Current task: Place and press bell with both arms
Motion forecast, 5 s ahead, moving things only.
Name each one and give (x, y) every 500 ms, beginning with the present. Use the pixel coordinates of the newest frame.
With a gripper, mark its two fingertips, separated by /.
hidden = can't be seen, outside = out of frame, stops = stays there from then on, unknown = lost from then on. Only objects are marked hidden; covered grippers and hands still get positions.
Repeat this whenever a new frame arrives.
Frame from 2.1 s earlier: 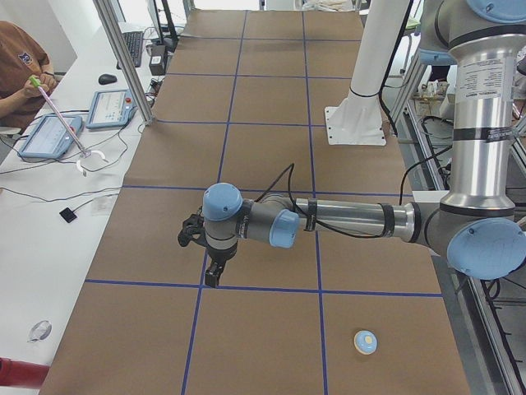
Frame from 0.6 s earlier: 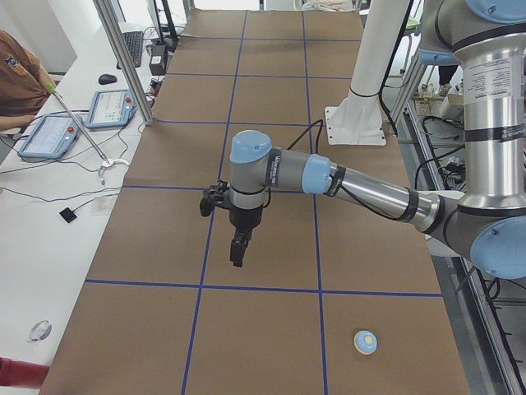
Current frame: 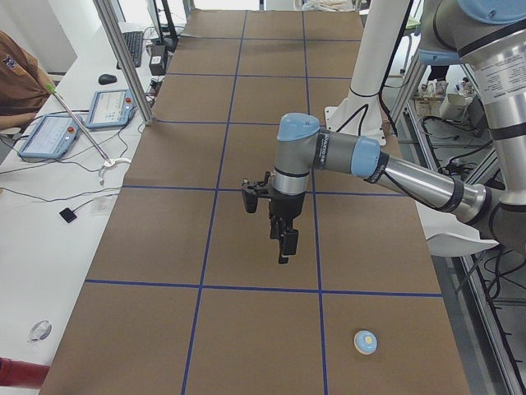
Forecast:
robot's left gripper: (281, 263)/(274, 240) (308, 267)/(285, 253) (337, 278)/(307, 274) (353, 299)/(322, 302) (358, 307)/(330, 314) (367, 316)/(340, 323) (373, 328)/(346, 334) (377, 334)/(349, 340) (382, 341)/(354, 348) (384, 341)/(356, 347) (387, 343)/(365, 348)

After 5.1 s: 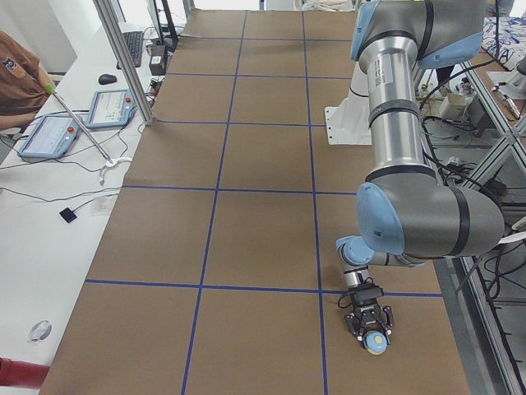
small blue bell: (376, 342) (384, 343) (392, 343) (390, 324) (384, 298) (357, 268) (308, 233) (258, 198) (241, 168) (225, 139) (226, 122)
robot's left gripper: (387, 345)/(367, 349) (395, 364)/(372, 368) (406, 355)/(381, 359) (411, 321)/(385, 325) (406, 306)/(382, 310) (369, 266)/(349, 270) (318, 238)/(301, 240) (263, 202)/(250, 199) (228, 165)/(221, 156) (218, 143)/(220, 132) (224, 120)/(230, 110)

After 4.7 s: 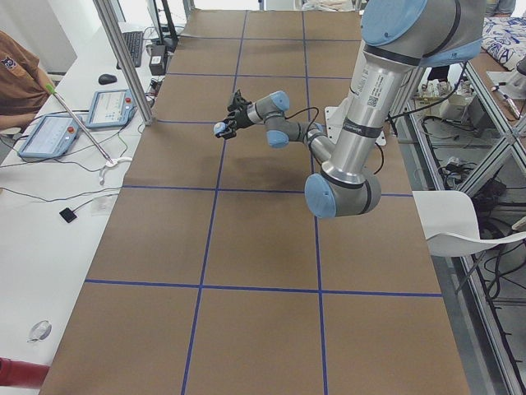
small blue bell: (220, 129) (229, 119) (238, 109) (239, 111) (241, 114) (243, 114) (244, 115) (246, 116) (247, 118) hidden hidden
robot's left gripper: (217, 135)/(220, 124) (228, 117)/(234, 107) (234, 113)/(240, 104) (235, 115)/(242, 107) (237, 118)/(243, 110) (239, 118)/(245, 110) (240, 118)/(246, 110) (239, 118)/(248, 106) (233, 109)/(242, 97) (209, 116)/(218, 104) (190, 146)/(200, 132)
robot's right gripper: (260, 3)/outside (259, 3)/outside (260, 3)/outside (260, 4)/outside (260, 4)/outside (260, 4)/outside (260, 4)/outside (260, 4)/outside (257, 3)/outside (247, 8)/(245, 2) (234, 33)/(235, 26)

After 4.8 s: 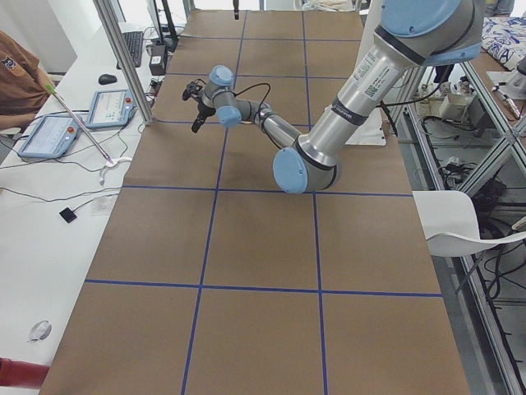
robot's left gripper: (195, 132)/(204, 119) (186, 165)/(198, 151) (194, 188)/(207, 173) (194, 194)/(208, 179) (194, 194)/(208, 179) (194, 194)/(208, 179) (194, 195)/(208, 180) (194, 195)/(208, 180) (194, 196)/(208, 180) (192, 213)/(207, 196) (189, 260)/(207, 238)
robot's right gripper: (237, 20)/(237, 14) (235, 49)/(237, 41) (236, 77)/(239, 68) (239, 94)/(240, 92) (244, 103)/(244, 103) (246, 109)/(246, 109) (249, 112)/(249, 112) (248, 112)/(248, 112) (243, 98)/(244, 93) (246, 57)/(248, 48) (251, 26)/(250, 17)

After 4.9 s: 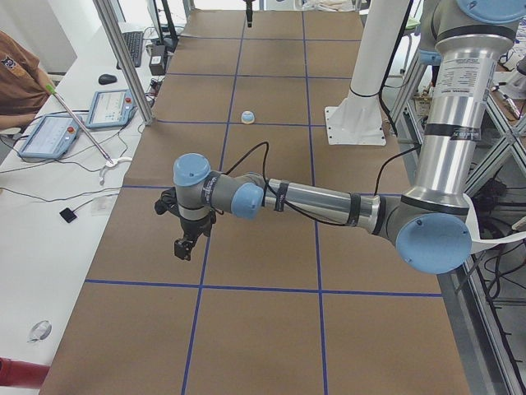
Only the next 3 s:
robot's left gripper: (188, 255)/(207, 234) (201, 280)/(217, 254) (209, 282)/(222, 256) (215, 286)/(228, 259) (218, 287)/(232, 260) (221, 290)/(234, 262) (221, 291)/(234, 263)
robot's right gripper: (250, 29)/(250, 20) (261, 9)/(259, 1) (267, 5)/outside stops

